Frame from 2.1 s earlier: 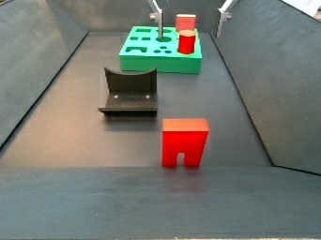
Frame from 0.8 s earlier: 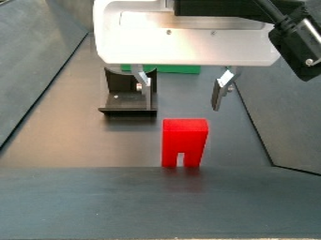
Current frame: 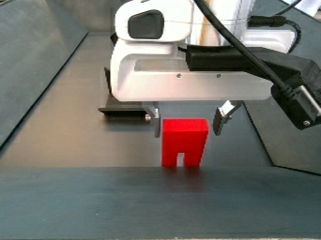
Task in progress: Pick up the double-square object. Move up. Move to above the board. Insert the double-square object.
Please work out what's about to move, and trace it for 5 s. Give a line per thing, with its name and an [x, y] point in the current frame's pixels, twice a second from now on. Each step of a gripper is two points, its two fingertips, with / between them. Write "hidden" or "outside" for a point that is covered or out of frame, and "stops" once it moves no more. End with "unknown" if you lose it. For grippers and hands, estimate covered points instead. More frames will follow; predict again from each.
red double-square block: [184, 142] [188, 142] [192, 142] [193, 137] [195, 120] [194, 87] [194, 49] [194, 15] [190, 2] hidden hidden
gripper: [162, 135]/[212, 133] [178, 144]/[201, 142] [180, 145]/[203, 143] [179, 140]/[203, 139] [182, 121]/[208, 120] [178, 89]/[208, 89] [177, 44]/[211, 46] outside outside outside outside

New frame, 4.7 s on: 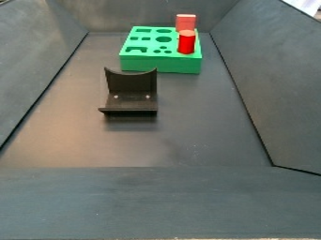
red double-square block: hidden hidden hidden hidden hidden hidden [136, 11] [136, 19] [140, 22] [139, 24] [137, 24]
gripper: outside outside outside outside outside outside [129, 4]/[142, 7] [128, 14]/[140, 16] [136, 15]/[148, 17] [132, 21]/[143, 22] [131, 21]/[143, 22]

